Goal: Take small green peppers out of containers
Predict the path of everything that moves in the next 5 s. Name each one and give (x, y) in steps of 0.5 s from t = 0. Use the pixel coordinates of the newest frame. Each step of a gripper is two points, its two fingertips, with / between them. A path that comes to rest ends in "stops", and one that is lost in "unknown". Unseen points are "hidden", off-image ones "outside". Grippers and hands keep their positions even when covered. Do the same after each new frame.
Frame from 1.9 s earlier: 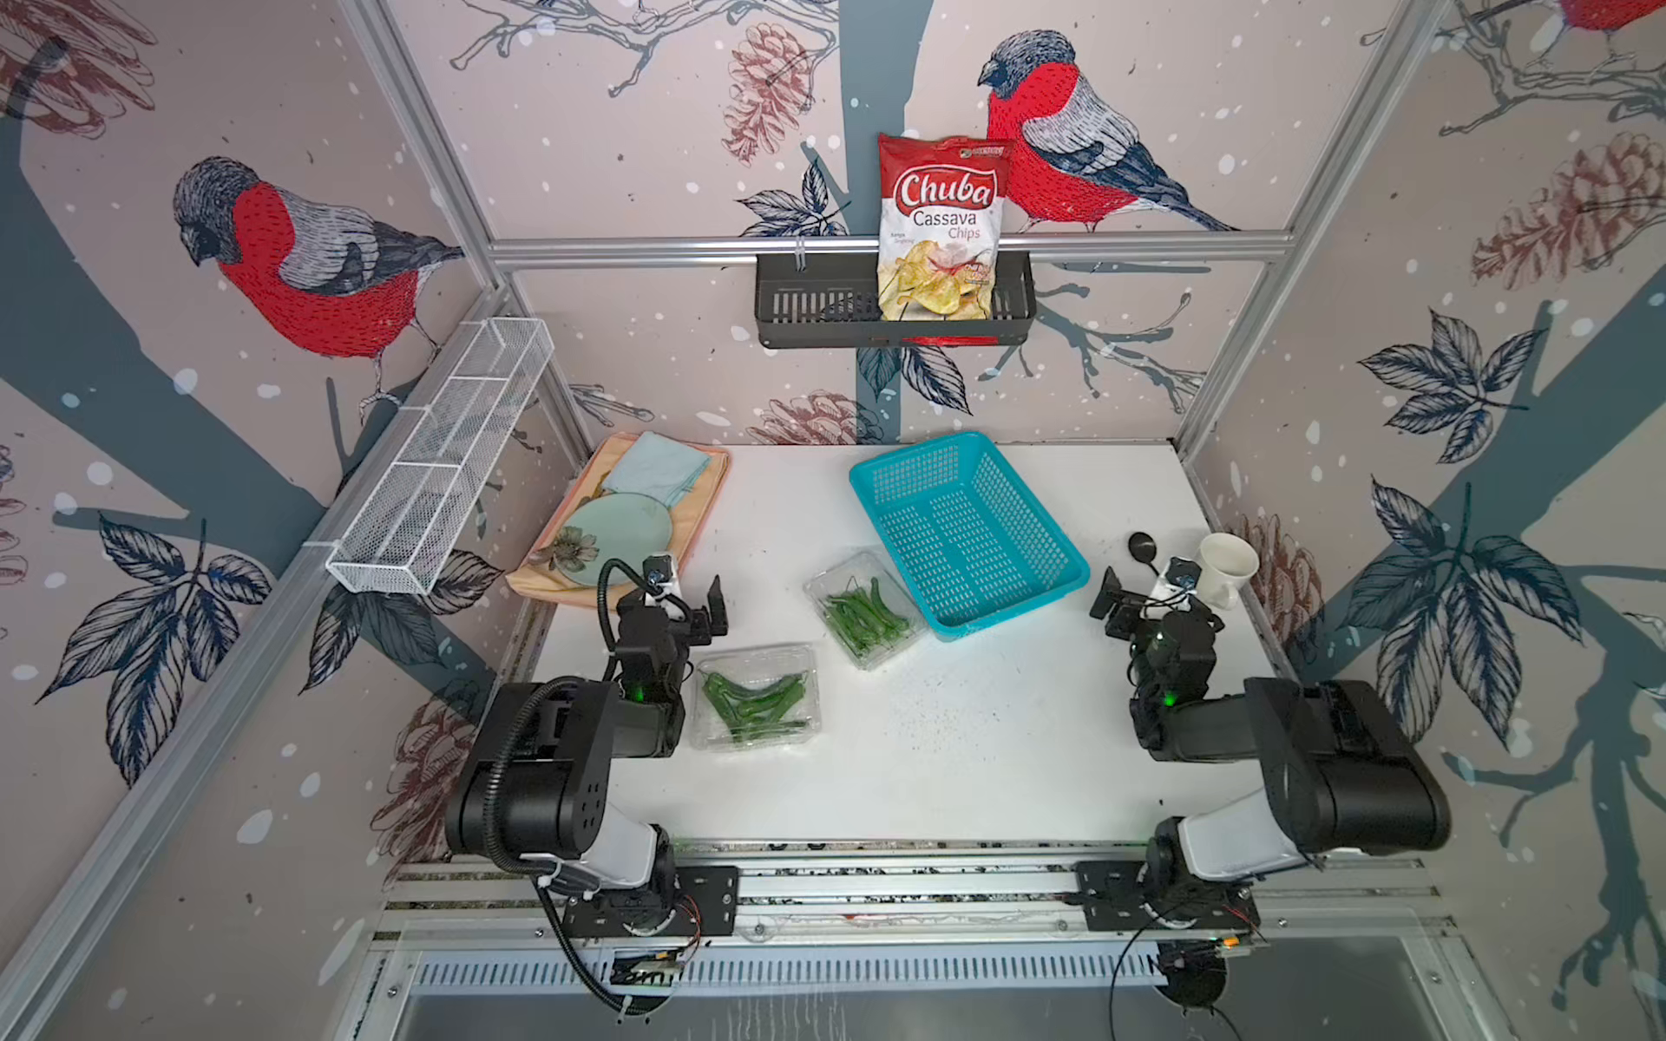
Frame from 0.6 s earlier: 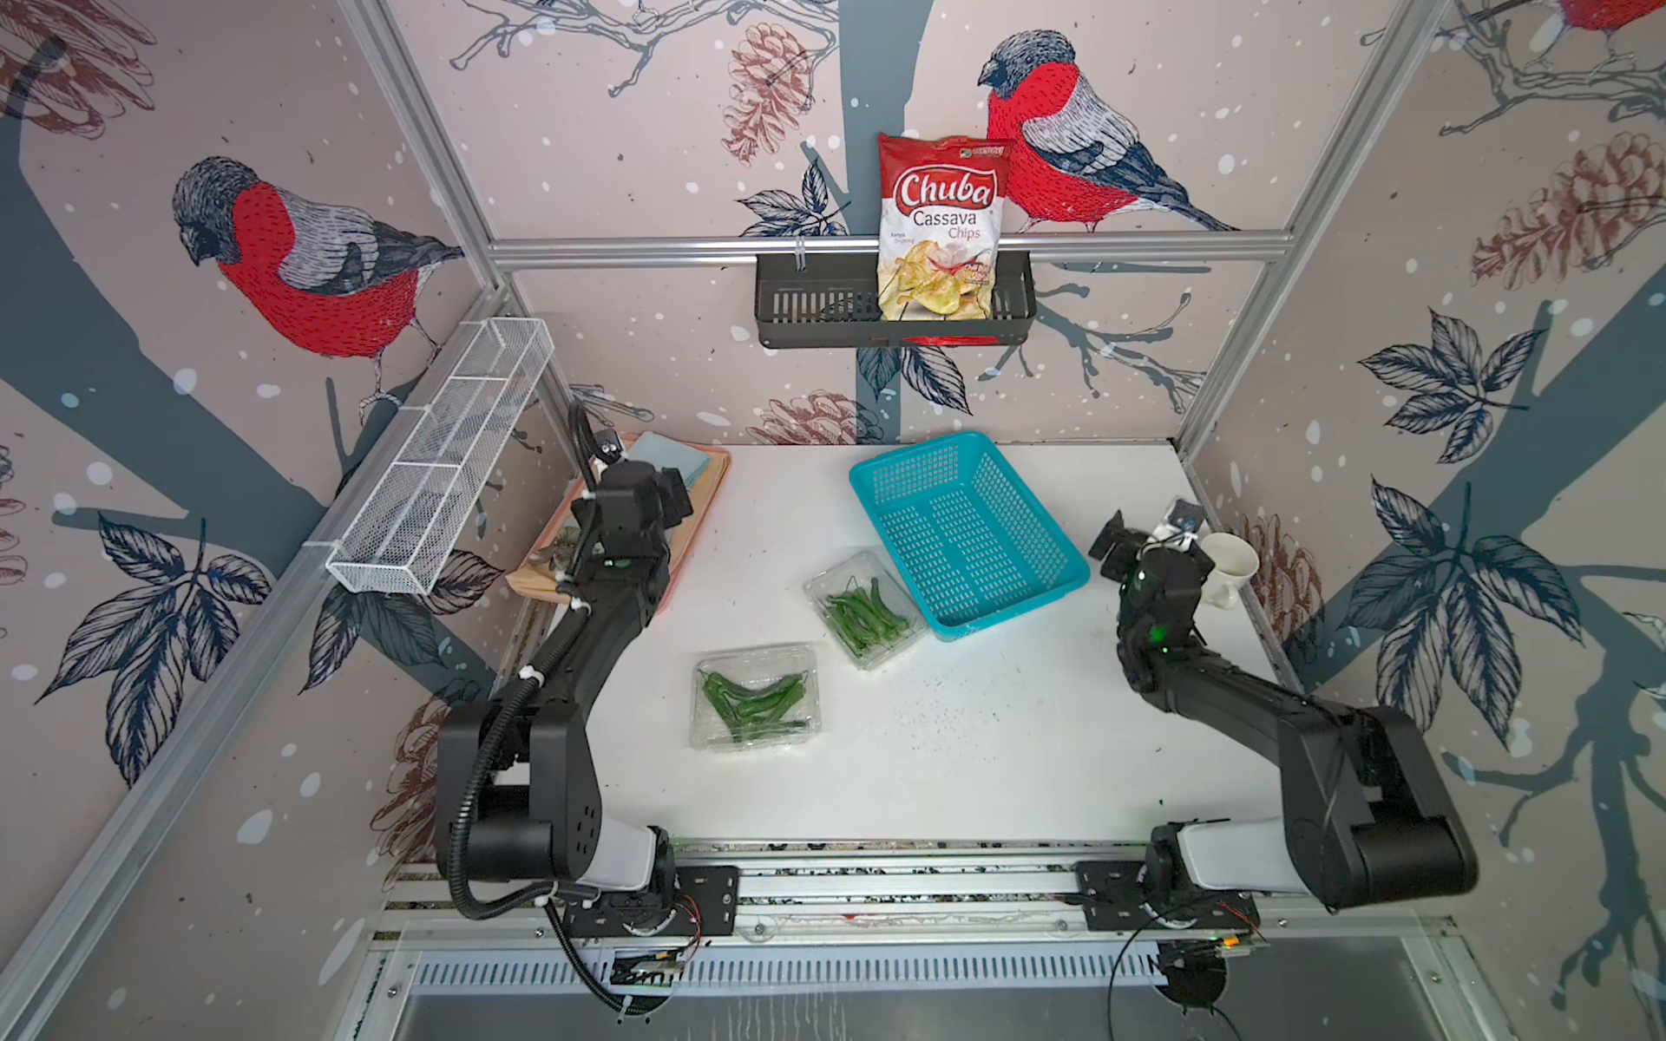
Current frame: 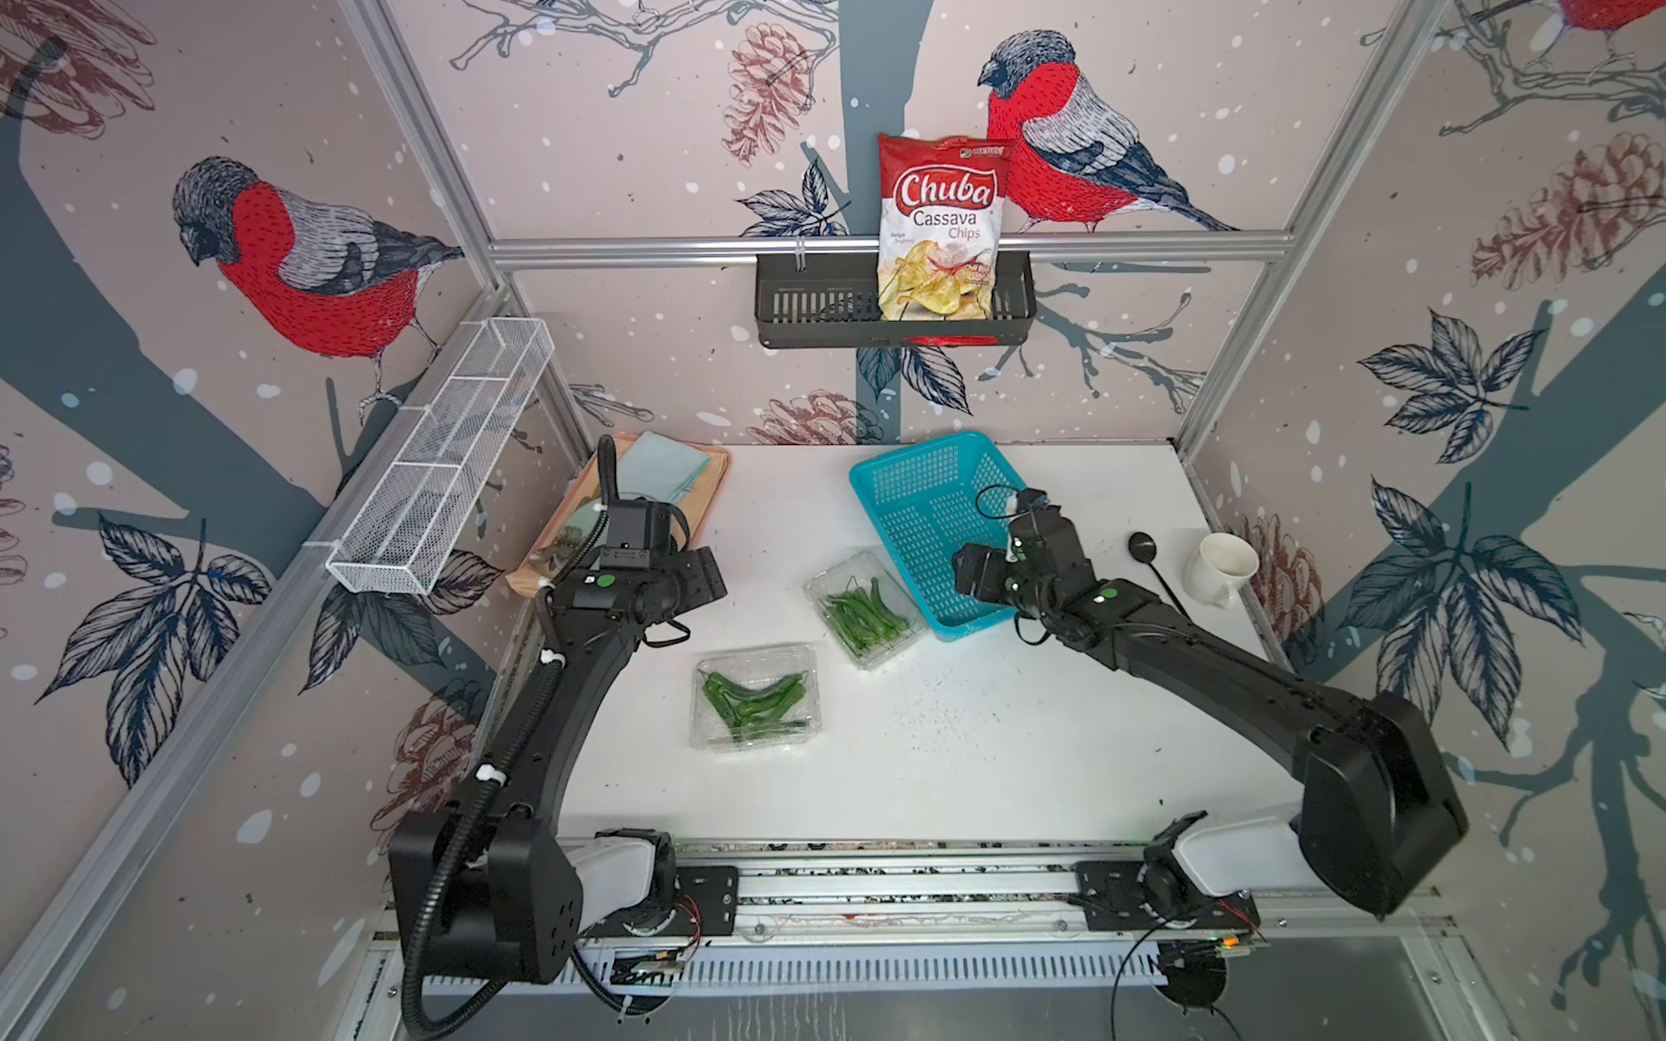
teal plastic basket: (968, 531) (962, 524) (956, 531) (951, 536) (994, 530) (1049, 523) stops
clear clamshell of small green peppers: (862, 612) (859, 612) (859, 612) (857, 614) (877, 603) (903, 588) (890, 600) (885, 606) (916, 612) (908, 635) (902, 623)
clear clamshell of long green peppers: (755, 697) (755, 697) (755, 697) (755, 697) (782, 694) (815, 690) (815, 690) (812, 692) (812, 692) (807, 695) (793, 690)
pair of small green peppers: (864, 617) (860, 617) (859, 617) (857, 619) (878, 609) (906, 596) (891, 611) (885, 617) hidden (911, 638) (907, 623)
pair of small green peppers: (869, 619) (865, 619) (864, 619) (862, 621) (882, 613) (908, 601) (894, 614) (888, 619) hidden (914, 640) (910, 626)
small green pepper: (854, 614) (852, 614) (851, 614) (849, 616) (872, 606) (901, 593) (886, 608) (880, 617) hidden (906, 635) (902, 619)
robot's left gripper: (662, 595)/(714, 574) (667, 681)/(727, 650) (687, 706)/(743, 672) (672, 706)/(731, 671) (704, 691)/(754, 662) (750, 690)/(790, 665) (725, 668)/(775, 643) (717, 686)/(768, 661) (716, 689)/(767, 663) (710, 682)/(762, 656) (709, 668)/(763, 643)
robot's right gripper: (954, 559)/(1005, 567) (874, 610)/(919, 620) (909, 574)/(951, 585) (874, 595)/(913, 594) (953, 575)/(977, 579) (943, 557)/(989, 558) (865, 583)/(921, 574) (855, 606)/(897, 592) (906, 621)/(938, 593) (859, 632)/(912, 592) (866, 708)/(907, 687)

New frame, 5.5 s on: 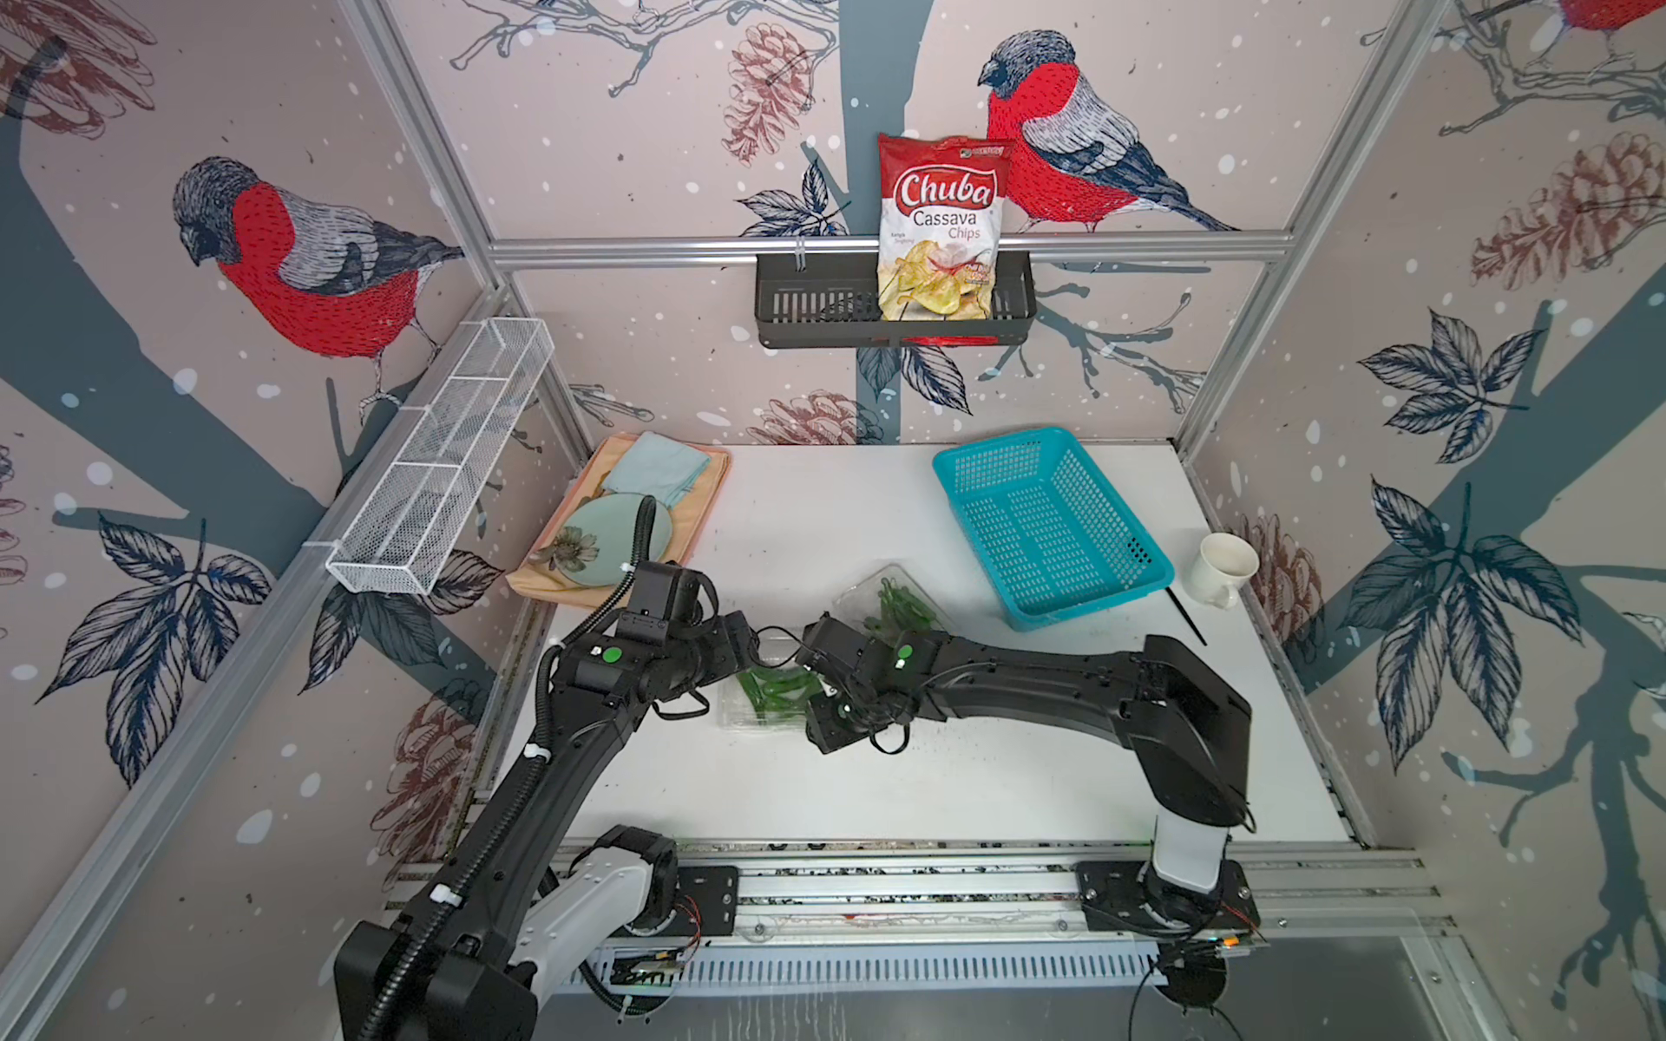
clear clamshell of small green peppers: (895, 612) (893, 609) (919, 601) (921, 601) (920, 604) (921, 616) (926, 632) stops
clear clamshell of long green peppers: (778, 684) (750, 666) stops
pair of small green peppers: (903, 609) (901, 606) (916, 604) (918, 605) (919, 610) (921, 621) (921, 641) stops
pair of small green peppers: (906, 612) (903, 609) (916, 612) (918, 613) (920, 617) (923, 629) (924, 649) stops
small green pepper: (898, 604) (895, 601) (911, 596) (913, 598) (914, 602) (915, 613) (914, 633) stops
robot's left gripper: (700, 664)/(755, 641) (697, 662)/(754, 639) (742, 612)/(800, 598) (848, 551)/(903, 564) (909, 545)/(955, 572) (930, 565)/(967, 593) (909, 587)/(952, 606) (902, 570)/(953, 592) (905, 583)/(956, 597) (904, 600)/(948, 609) (908, 602)/(942, 610)
robot's right gripper: (808, 735)/(834, 724) (799, 693)/(852, 677) (934, 626)/(983, 631) (944, 631)/(986, 646) (957, 668)/(988, 685) (946, 663)/(980, 680) (980, 665)/(1009, 685) (973, 671)/(997, 694) (964, 655)/(985, 678) (993, 687)/(1011, 709) (980, 670)/(996, 690)

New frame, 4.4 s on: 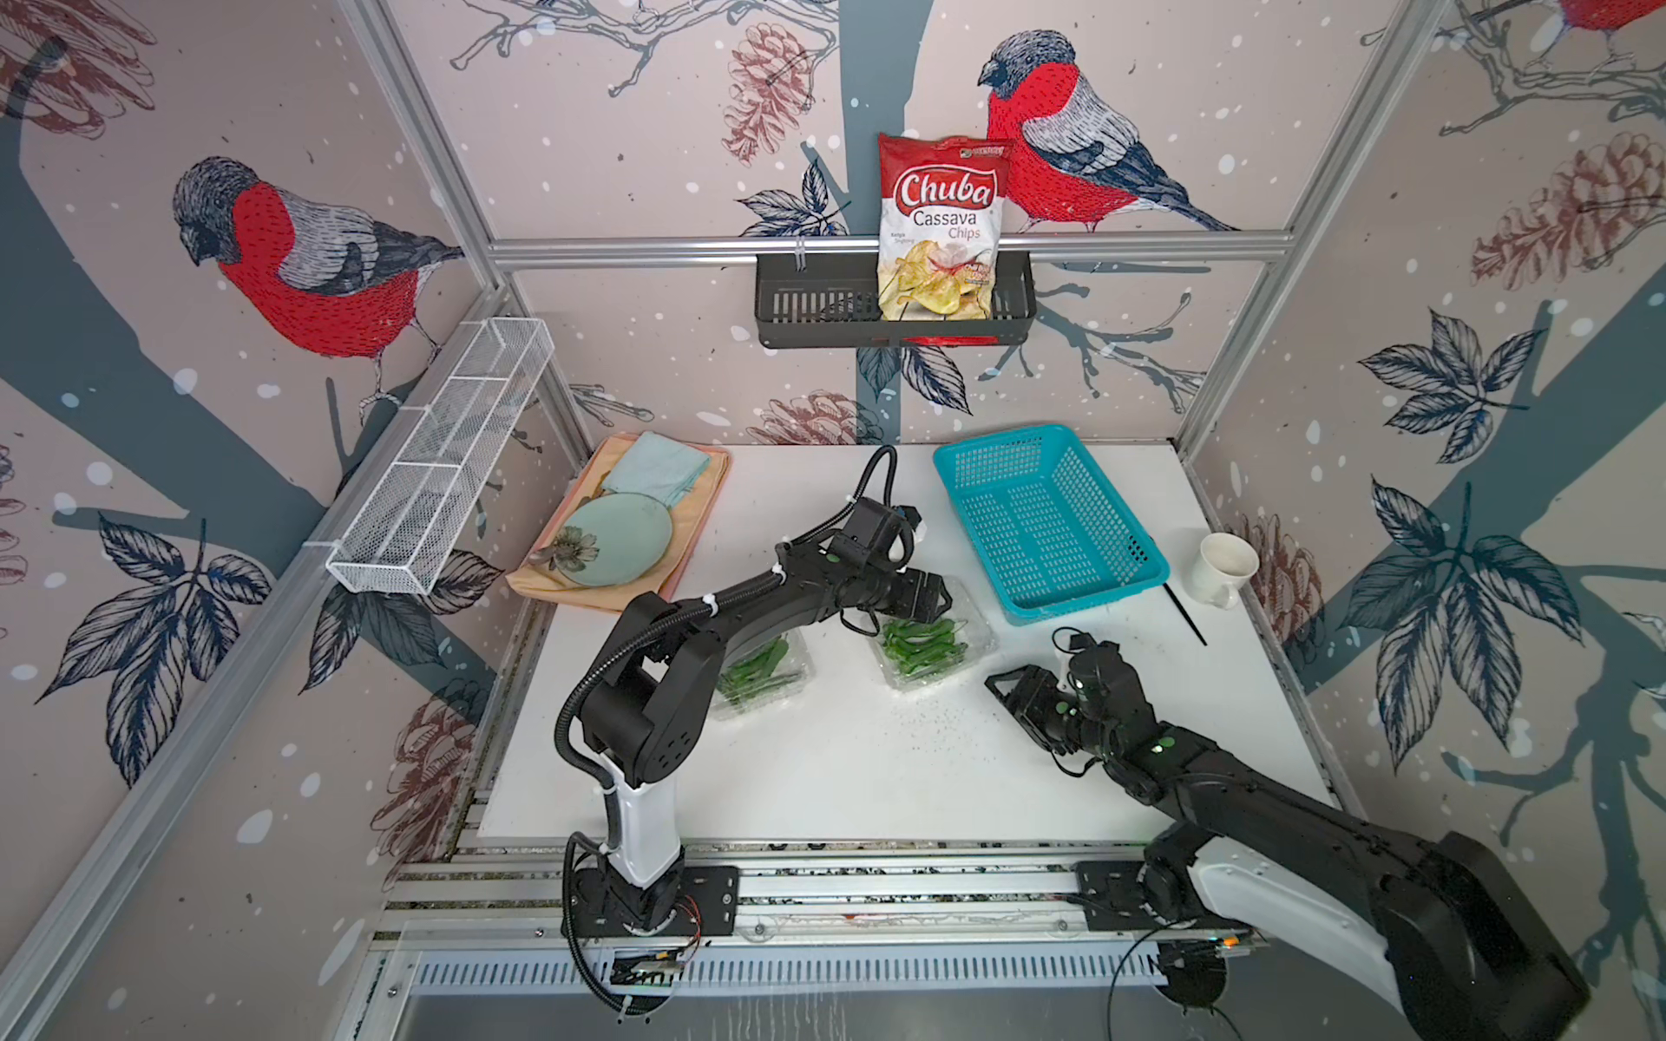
clear clamshell of small green peppers: (929, 635) (933, 639) (936, 642) (939, 651) (942, 653) (946, 657) (943, 663) (939, 664) (939, 665) (945, 674) (949, 683)
pair of small green peppers: (921, 645) (926, 650) (931, 655) (936, 664) (939, 666) (946, 672) hidden hidden hidden hidden (953, 695)
pair of small green peppers: (924, 653) (930, 658) (936, 663) (941, 672) (944, 674) (951, 678) hidden hidden hidden hidden (961, 703)
robot's left gripper: (905, 594)/(949, 604) (906, 601)/(944, 609) (908, 607)/(935, 614) (902, 611)/(934, 620) (862, 594)/(923, 618) (884, 623)/(943, 652) (900, 667)/(954, 711) (903, 668)/(958, 712) (902, 655)/(959, 695) (899, 644)/(957, 682) (868, 620)/(926, 656)
robot's right gripper: (988, 681)/(1007, 702) (984, 674)/(1001, 694) (965, 660)/(981, 676) (965, 659)/(977, 672) (971, 674)/(974, 677) (970, 677)/(970, 677) (962, 679)/(962, 679) (957, 679)/(957, 679) (959, 689)/(959, 689) (972, 691)/(972, 691) (980, 698)/(980, 698)

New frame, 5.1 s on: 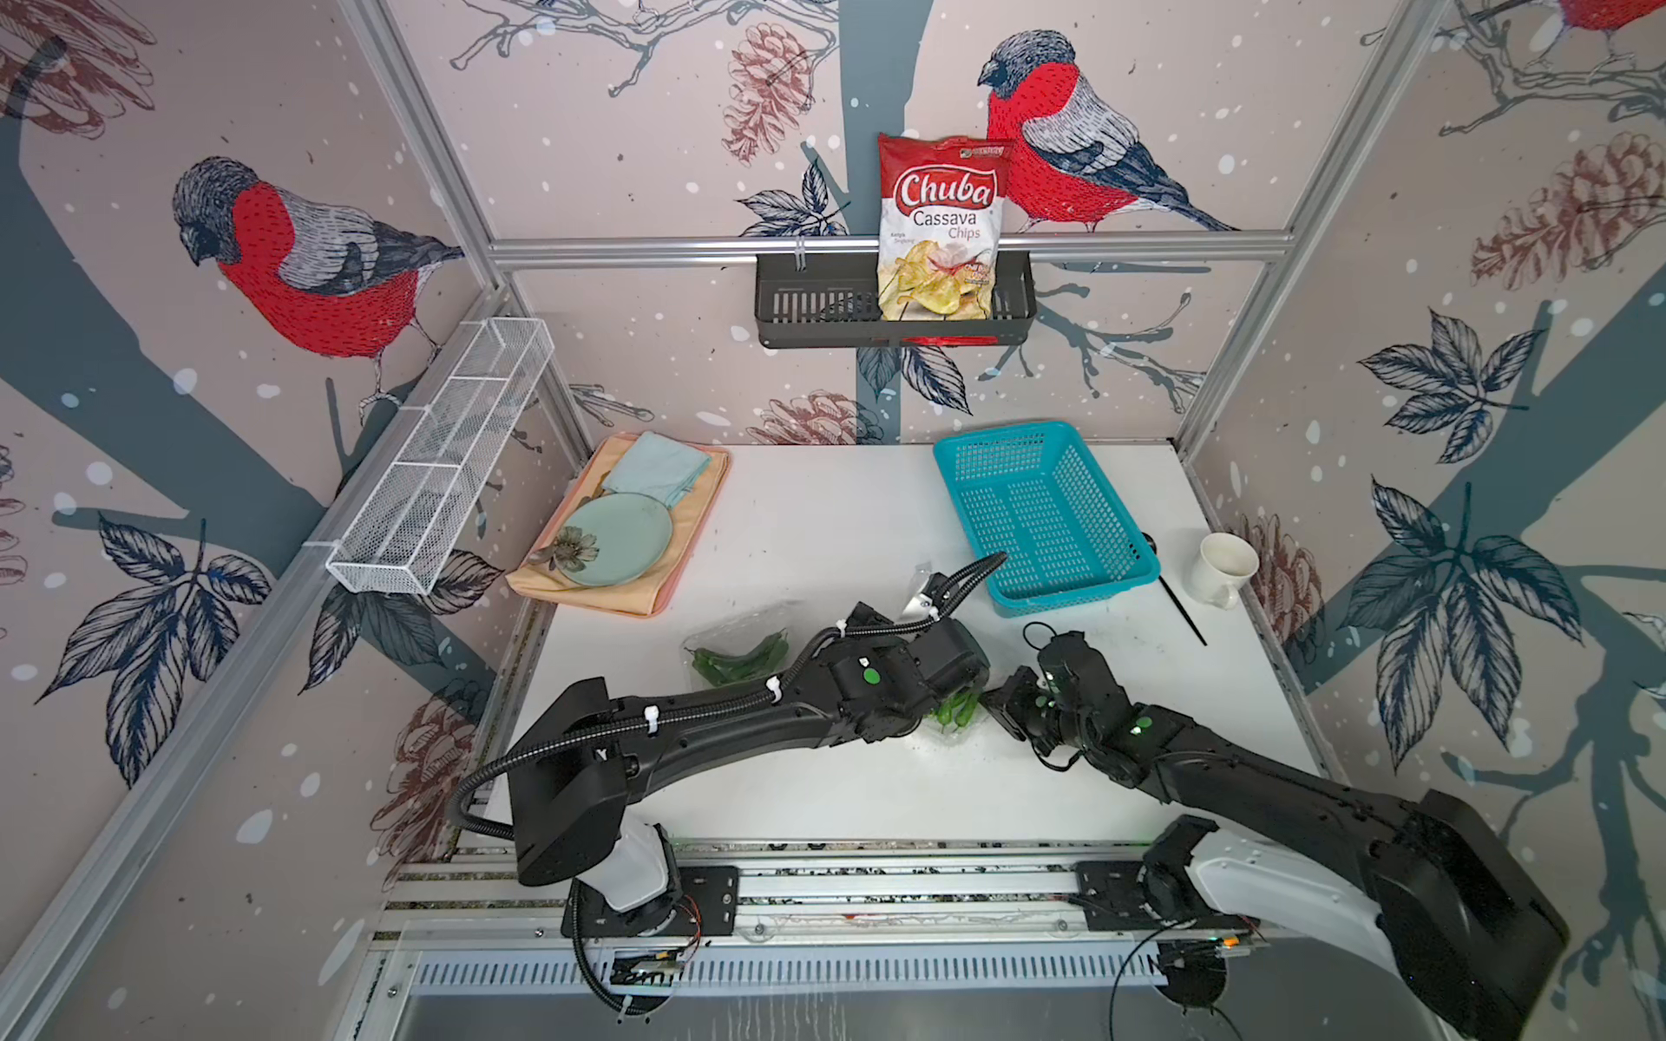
clear clamshell of small green peppers: (950, 684) (950, 687) (944, 683) (931, 679) (928, 678) stops
pair of small green peppers: (953, 695) (952, 693) (950, 694) (947, 692) (944, 690) (942, 688) (954, 663) (1022, 542) (1036, 534) stops
robot's left gripper: (865, 612)/(924, 648) (807, 565)/(876, 587) (857, 583)/(916, 602) (853, 566)/(910, 584) (818, 571)/(876, 581) (821, 589)/(877, 601) (820, 593)/(875, 605) (825, 584)/(880, 596) (841, 566)/(896, 580) (824, 556)/(894, 569) (792, 589)/(863, 594)
robot's right gripper: (982, 698)/(982, 698) (972, 680)/(996, 704) (964, 654)/(1003, 686) (900, 612)/(948, 633) (934, 671)/(969, 688) (933, 677)/(945, 682) (937, 646)/(945, 649) (1027, 522)/(1034, 527) (1028, 533)/(1042, 539) (980, 516)/(1029, 532) (911, 667)/(956, 676)

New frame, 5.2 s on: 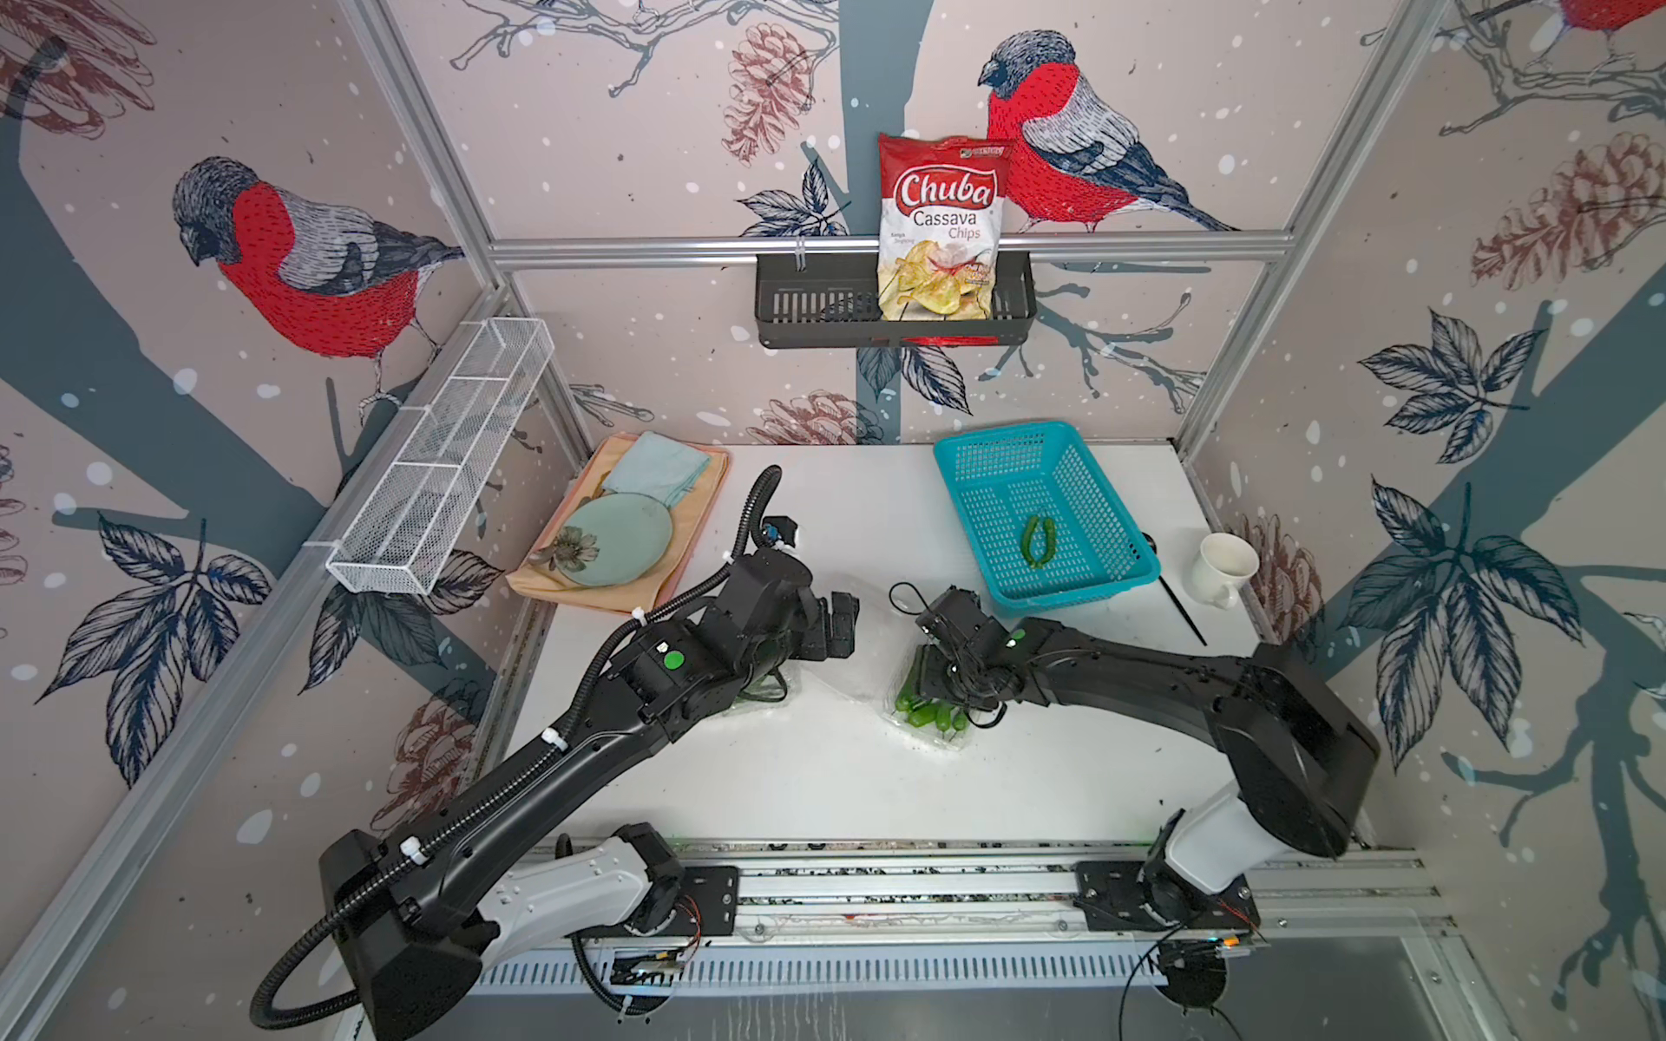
pair of small green peppers: (947, 700) (940, 695) (937, 692) (937, 693) (937, 694) (937, 695) (937, 694) (936, 692) (934, 691) (945, 667) (972, 609)
robot's right gripper: (916, 679)/(953, 687) (914, 672)/(934, 676) (918, 665)/(929, 667) (901, 677)/(932, 681) (903, 684)/(940, 688) (917, 696)/(935, 697) (907, 689)/(936, 690) (918, 681)/(941, 683) (924, 701)/(937, 702) (926, 661)/(931, 662) (1012, 497)/(1016, 499)

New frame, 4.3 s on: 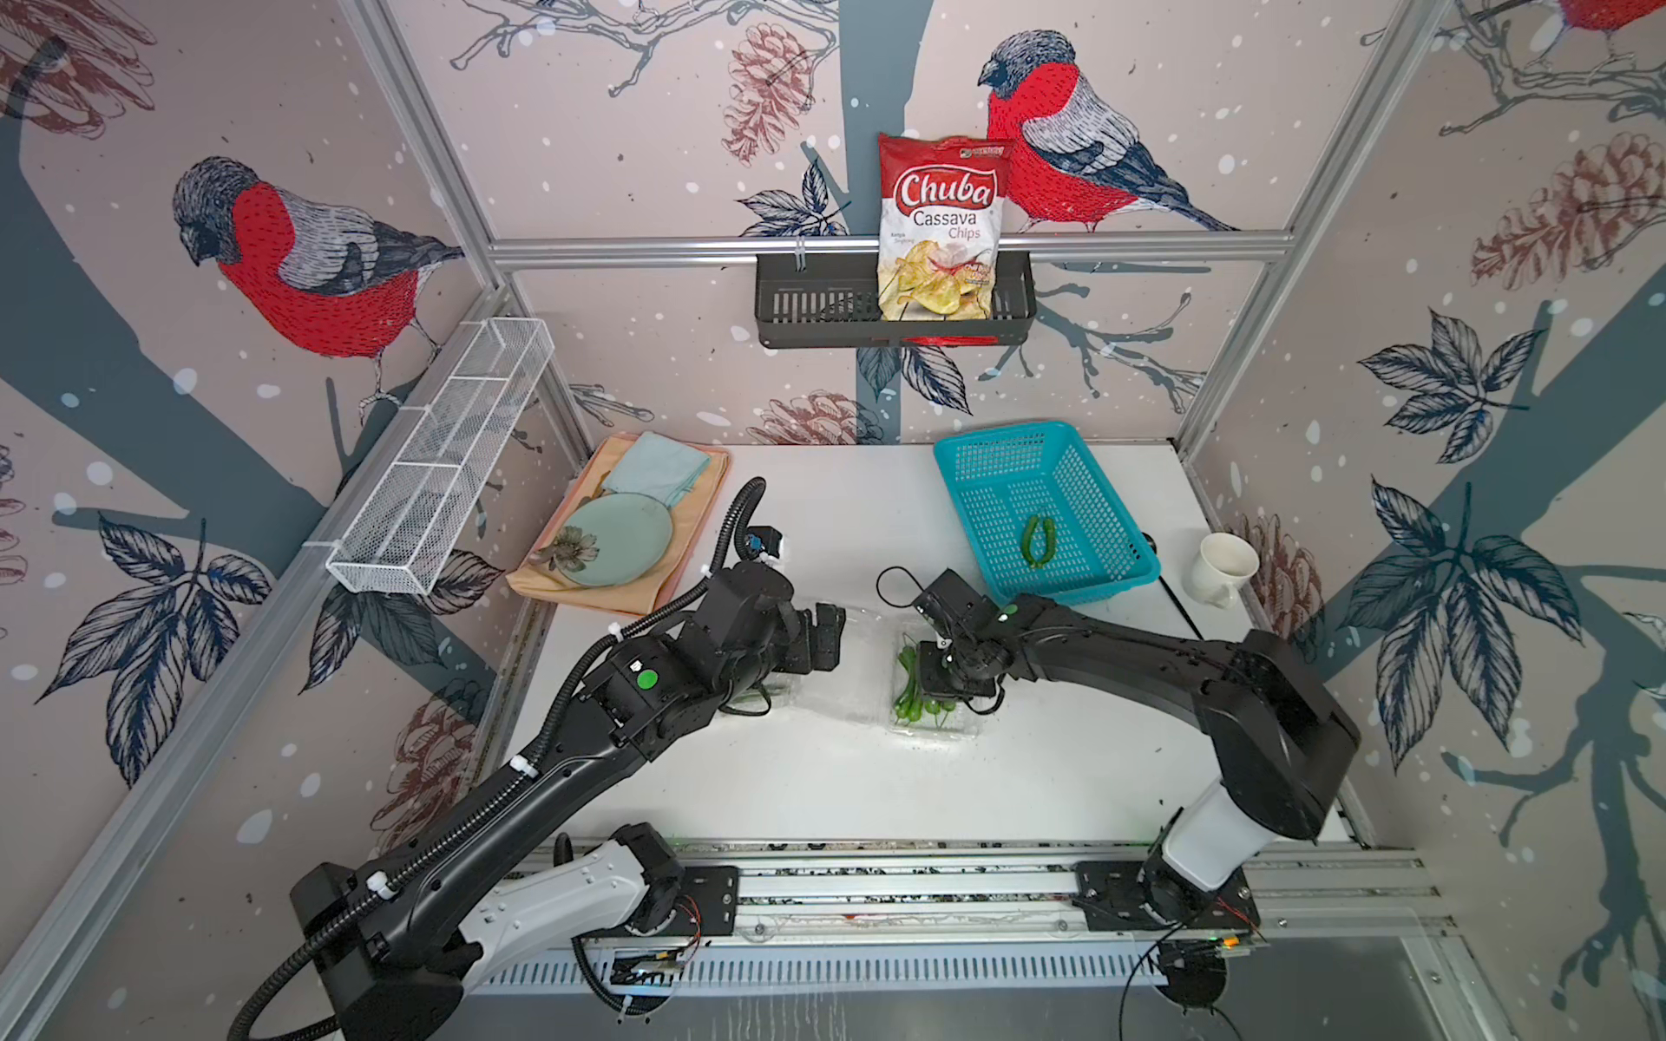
pair of small green peppers: (934, 690) (961, 632) (988, 574) (1005, 528) stops
robot's left gripper: (771, 611)/(840, 615) (774, 613)/(843, 618) (797, 593)/(866, 599) (810, 586)/(878, 590) (808, 583)/(877, 585) (791, 608)/(859, 612) (776, 623)/(844, 626) stops
robot's right gripper: (923, 688)/(929, 688) (968, 562)/(973, 564) (1021, 509)/(1025, 511) (994, 533)/(1014, 542) (932, 547)/(978, 557) (901, 668)/(940, 675) (902, 680)/(928, 685) (908, 675)/(921, 678) (911, 671)/(924, 674) (908, 679)/(917, 681) (918, 685)/(920, 686)

